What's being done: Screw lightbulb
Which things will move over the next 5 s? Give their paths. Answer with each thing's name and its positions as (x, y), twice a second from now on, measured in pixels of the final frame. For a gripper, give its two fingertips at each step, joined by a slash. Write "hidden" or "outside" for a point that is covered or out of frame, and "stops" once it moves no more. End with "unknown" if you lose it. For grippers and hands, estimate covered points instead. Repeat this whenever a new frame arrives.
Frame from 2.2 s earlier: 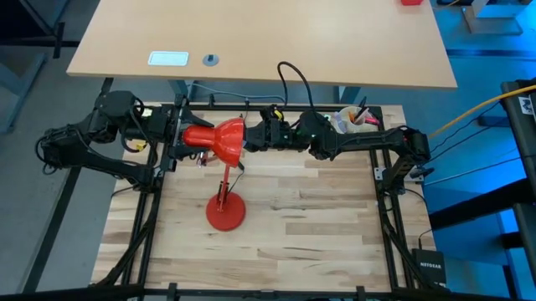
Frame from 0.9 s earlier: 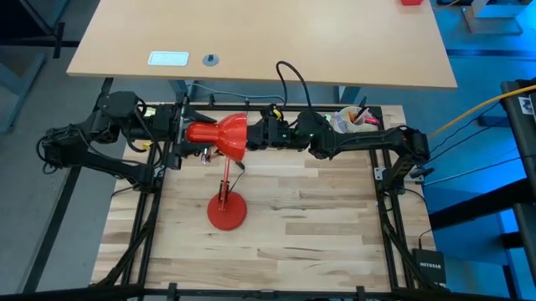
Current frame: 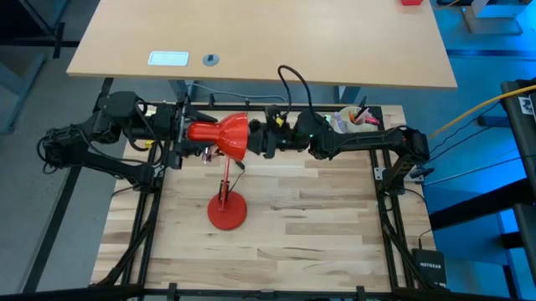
robot's right gripper: (230, 137)/(227, 131) (229, 143)/(228, 125) (228, 146)/(228, 125) (228, 142)/(228, 129) (229, 139)/(228, 133) (230, 139)/(227, 143) stops

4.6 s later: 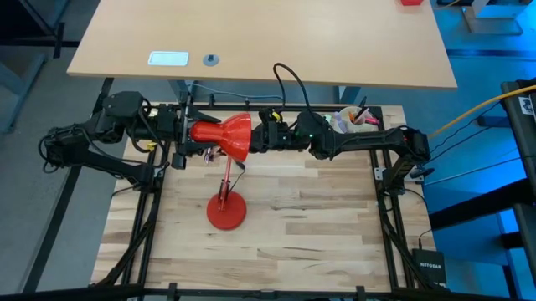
red desk lamp: (224, 166) (224, 167) (223, 168) (222, 168) (222, 168) (221, 171) (214, 184) (208, 188) stops
white lightbulb: hidden hidden hidden hidden (236, 137) (236, 140) (228, 162) (221, 167) (218, 168) stops
robot's left gripper: (222, 125)/(221, 144) (222, 125)/(221, 144) (219, 124)/(217, 143) (218, 124)/(216, 143) (218, 124)/(216, 143) (218, 127)/(215, 146) (208, 144)/(199, 162) (201, 149)/(189, 167) (192, 151)/(177, 167) (195, 147)/(185, 161) (194, 142)/(179, 163)
robot's right gripper: (230, 136)/(227, 140) (232, 137)/(226, 142) (233, 147)/(227, 150) (238, 152)/(230, 151) (246, 153)/(240, 146) (270, 150)/(269, 128) (260, 157)/(258, 135) (250, 177)/(248, 148) (234, 176)/(241, 148) stops

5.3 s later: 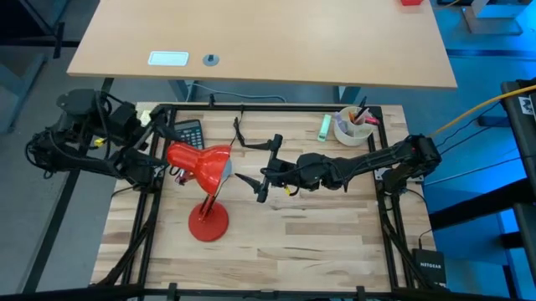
robot's left gripper: (181, 140)/(166, 162) (197, 149)/(183, 169) (196, 150)/(185, 166) (197, 150)/(186, 166) (197, 149)/(186, 165) (197, 149)/(186, 166) (198, 149)/(186, 166) (198, 150)/(187, 166) stops
robot's right gripper: (235, 173)/(243, 146) (235, 174)/(243, 146) (236, 170)/(245, 142) (235, 177)/(243, 149) (222, 173)/(230, 153) (217, 176)/(222, 160) (214, 172)/(218, 160) (212, 174)/(217, 157) (212, 173)/(217, 153) (213, 169)/(215, 159) (216, 160)/(214, 162)

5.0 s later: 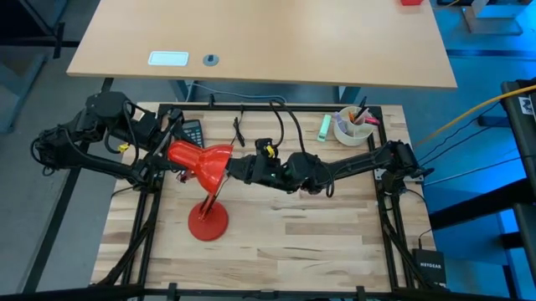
robot's right gripper: (216, 160)/(214, 162) (216, 159)/(214, 160) (216, 159)/(214, 160) (217, 156)/(215, 158) (215, 163)/(213, 163) (213, 171)/(213, 167) (215, 200)/(212, 187) (234, 200)/(239, 174) (234, 199)/(238, 170) (231, 185)/(236, 154) (222, 183)/(230, 155)

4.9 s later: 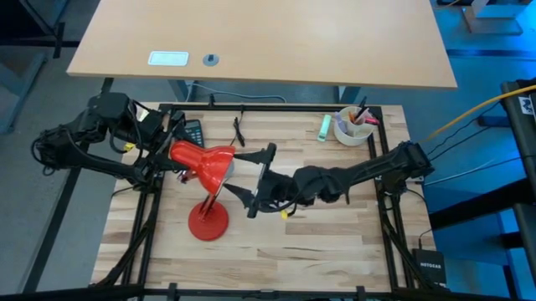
robot's right gripper: (224, 183)/(232, 154) (218, 179)/(227, 152) (216, 175)/(222, 154) (216, 172)/(222, 153) (214, 167)/(216, 158) (215, 163)/(215, 161) (214, 164)/(215, 161) (215, 161)/(217, 158) (215, 169)/(219, 163) (229, 183)/(238, 171) (243, 204)/(244, 177)

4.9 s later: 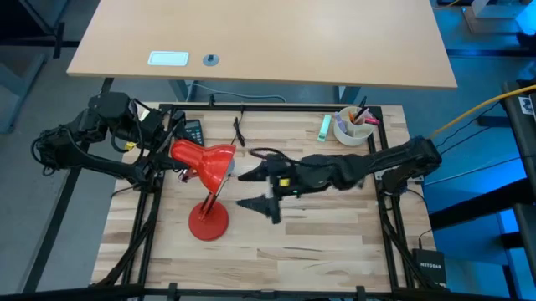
robot's right gripper: (236, 204)/(238, 181) (240, 184)/(247, 154) (232, 175)/(237, 151) (224, 175)/(227, 158) (220, 168)/(222, 157) (221, 167)/(222, 160) (218, 172)/(223, 157) (217, 171)/(220, 160) (218, 164)/(218, 162) (217, 168)/(217, 166) (217, 170)/(217, 167)

